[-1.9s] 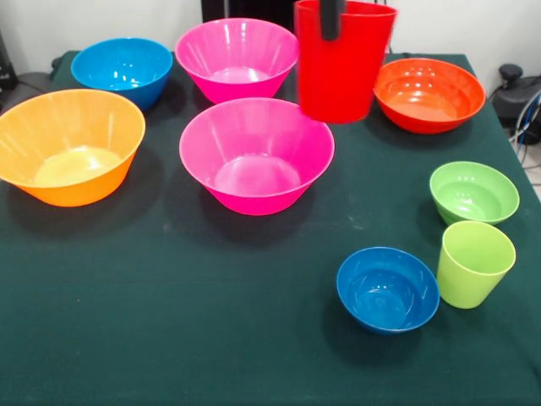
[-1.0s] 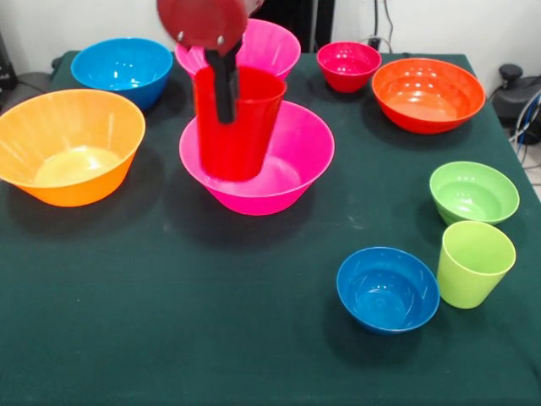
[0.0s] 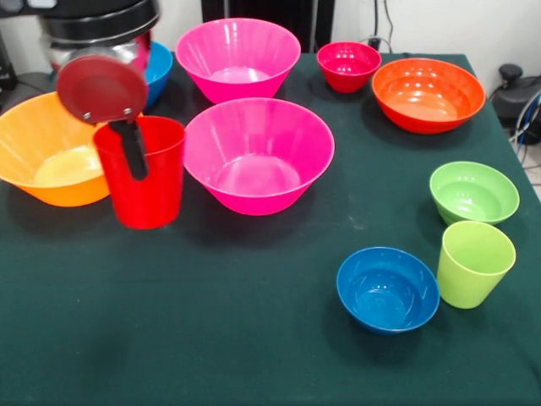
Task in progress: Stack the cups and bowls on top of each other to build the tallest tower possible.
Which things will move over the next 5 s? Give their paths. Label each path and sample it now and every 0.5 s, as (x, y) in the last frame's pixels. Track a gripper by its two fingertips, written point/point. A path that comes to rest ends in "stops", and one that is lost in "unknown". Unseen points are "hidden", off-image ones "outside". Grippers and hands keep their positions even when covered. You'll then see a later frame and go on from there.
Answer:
red cup: (142, 171) (97, 181) (86, 192) (94, 212) (108, 243) (122, 256) (118, 253) (100, 245) (104, 239) (115, 235) (117, 238)
gripper: (146, 162)/(146, 162) (98, 173)/(98, 173) (87, 184)/(87, 184) (95, 205)/(95, 205) (109, 243)/(109, 243) (135, 257)/(135, 257) (126, 250)/(126, 250) (103, 241)/(103, 241) (112, 238)/(112, 238) (125, 227)/(125, 227) (129, 233)/(129, 233)

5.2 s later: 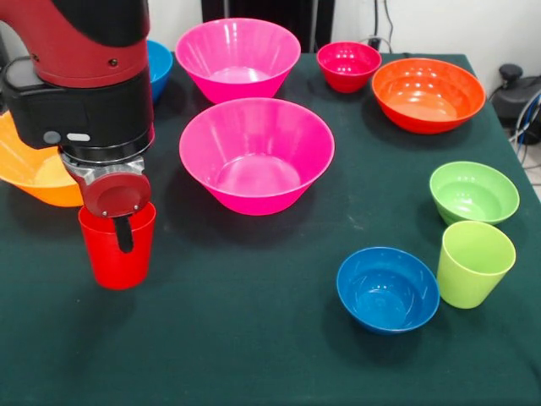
red cup: (118, 242) (126, 230) (134, 215) (142, 194) (142, 181) (155, 175) (176, 171) (193, 171) (209, 180) (240, 201) (289, 223)
gripper: (130, 236)/(130, 236) (135, 231)/(135, 231) (143, 212)/(143, 212) (152, 186)/(152, 186) (152, 171)/(152, 171) (162, 170)/(162, 170) (186, 162)/(186, 162) (205, 159)/(205, 159) (231, 159)/(231, 159) (265, 185)/(265, 185) (319, 205)/(319, 205)

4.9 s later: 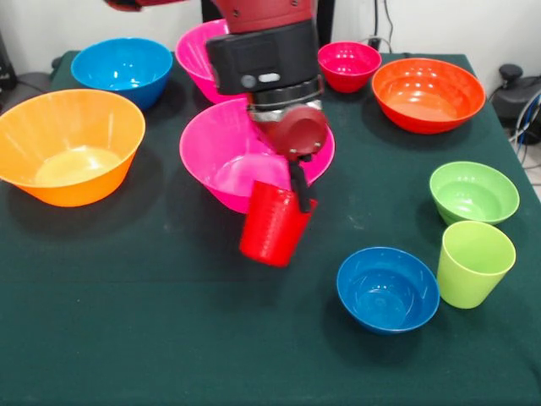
red cup: (276, 223) (317, 222) (329, 216) (314, 189) (319, 142) (336, 129) (357, 140) (359, 142) (364, 139) (384, 132) (395, 137)
large pink bowl: (257, 155) (256, 154) (256, 154) (245, 145) (238, 140) (238, 140) (255, 136) (265, 135) (235, 151) (222, 153) (222, 153)
gripper: (302, 204)/(302, 204) (345, 205)/(345, 205) (356, 202)/(356, 202) (337, 182)/(337, 182) (340, 133)/(340, 133) (338, 133)/(338, 133) (360, 142)/(360, 142) (364, 142)/(364, 142) (373, 134)/(373, 134) (393, 126)/(393, 126) (406, 131)/(406, 131)

